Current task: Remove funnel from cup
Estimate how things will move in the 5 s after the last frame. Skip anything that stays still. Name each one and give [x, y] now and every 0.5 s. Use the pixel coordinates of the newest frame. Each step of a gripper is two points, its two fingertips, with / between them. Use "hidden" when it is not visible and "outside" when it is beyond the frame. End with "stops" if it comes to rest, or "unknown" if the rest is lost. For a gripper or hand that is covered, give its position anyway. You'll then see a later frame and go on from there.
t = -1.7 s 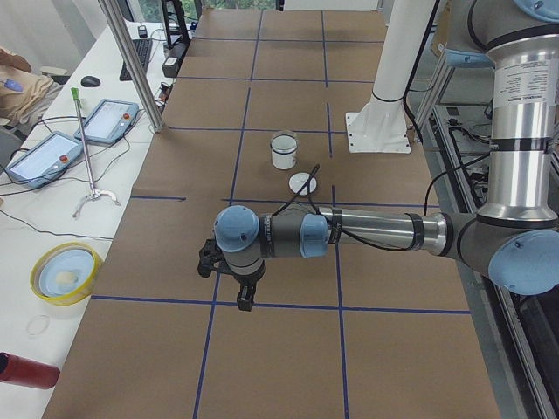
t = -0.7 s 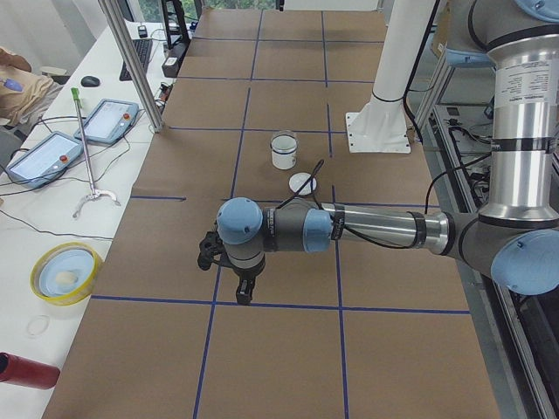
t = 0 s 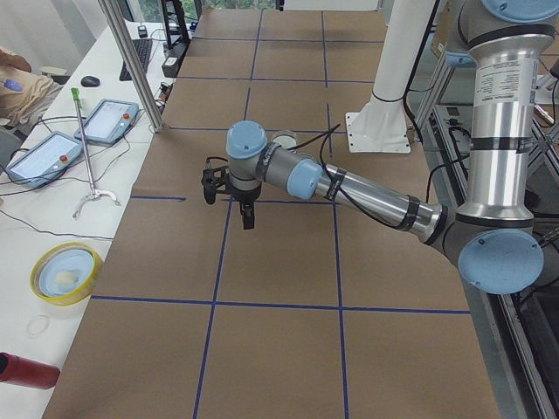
clear glass funnel: [284, 141] [284, 141] [284, 141] [284, 141] [284, 141] [284, 141] [284, 141] [282, 137] [280, 131] [278, 126] [258, 127]
robot's left gripper: [247, 224]/[244, 197] [258, 168]/[250, 147] [272, 140]/[260, 123] [284, 134]/[273, 120] [286, 137]/[276, 123] [281, 138]/[272, 125] [284, 140]/[276, 129] [281, 138]/[279, 134] [280, 129]/[280, 128] [273, 119]/[273, 119] [253, 111]/[252, 110]

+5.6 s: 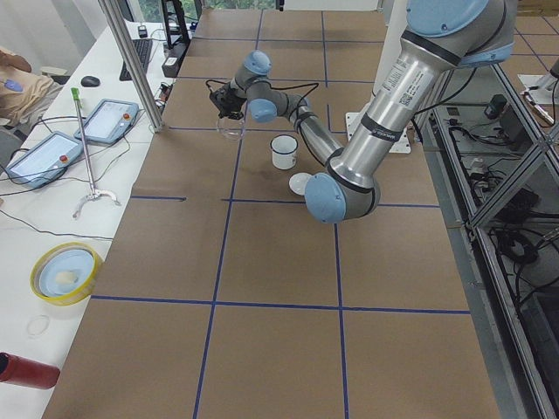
clear glass funnel: [231, 128] [217, 141] [204, 154] [209, 158] [214, 162] stops
robot's left gripper: [222, 118]/[221, 117] [198, 134]/[197, 134] [197, 144]/[197, 144] [204, 149]/[204, 148] [207, 151]/[207, 151] [206, 153]/[206, 152] [206, 154]/[205, 153] [209, 157]/[203, 150] [214, 156]/[203, 143] [236, 162]/[224, 148] [261, 168]/[249, 154]

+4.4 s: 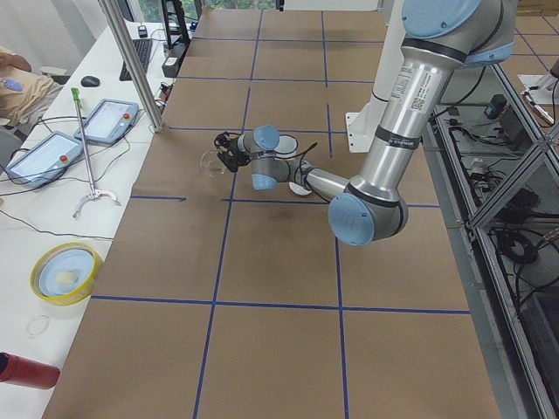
white round lid: [302, 183] [302, 183] [302, 183] [302, 183] [302, 181] [300, 177] [299, 172] [300, 161] [300, 150] [295, 147] [290, 144]
robot's left gripper: [232, 161]/[220, 147] [257, 167]/[245, 153] [285, 175]/[274, 162] [302, 180]/[292, 166] [309, 186]/[299, 173] [308, 185]/[301, 175] [303, 172]/[299, 167] [304, 161]/[300, 155] [304, 147]/[299, 142] [299, 140]/[295, 135] [291, 137]/[287, 132]

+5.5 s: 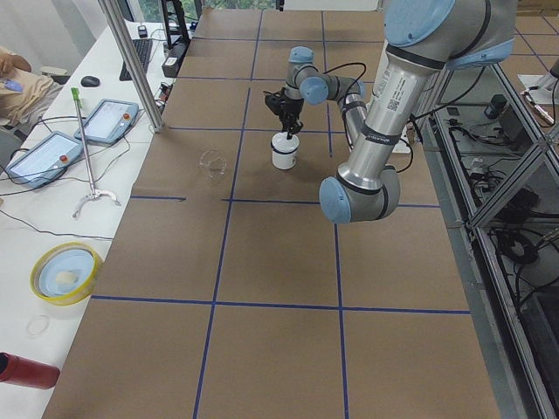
robot's left gripper: [289, 140]/[285, 135] [289, 139]/[285, 134] [288, 140]/[284, 135] [288, 142]/[283, 136] [288, 142]/[277, 129] [264, 141]/[258, 125] [242, 170]/[244, 150] [244, 255]/[252, 229] [257, 293]/[263, 261] [261, 301]/[265, 269] [261, 303]/[264, 271]

